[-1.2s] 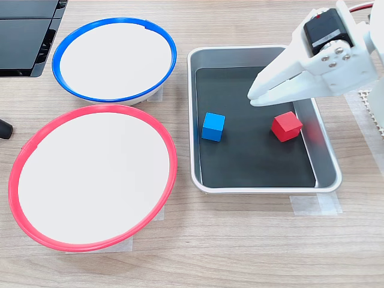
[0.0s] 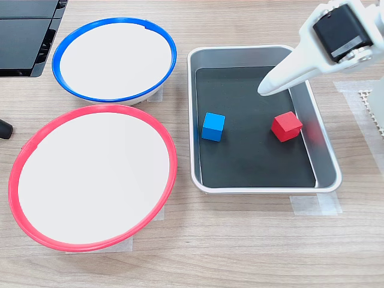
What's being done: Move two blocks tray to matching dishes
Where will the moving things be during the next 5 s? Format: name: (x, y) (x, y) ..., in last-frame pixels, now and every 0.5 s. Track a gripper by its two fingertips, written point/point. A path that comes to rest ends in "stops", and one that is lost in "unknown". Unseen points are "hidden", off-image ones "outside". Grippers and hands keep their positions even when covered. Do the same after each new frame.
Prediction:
red cube: (287, 127) (286, 126) (275, 121) (214, 117) (86, 196) (89, 193) stops
blue cube: (213, 127) (213, 127) (213, 127) (213, 127) (213, 127) (213, 127) (213, 127) (214, 115) (124, 44) (119, 75) (119, 75)
gripper: (266, 86)/(266, 86) (295, 84)/(305, 106) (277, 113)/(285, 129) (194, 93)/(191, 100) (115, 158)/(100, 186) (230, 90)/(230, 91) (217, 111)/(214, 130) (216, 120)/(215, 127) (130, 48)/(123, 52) (118, 34)/(114, 35) (220, 50)/(220, 50)

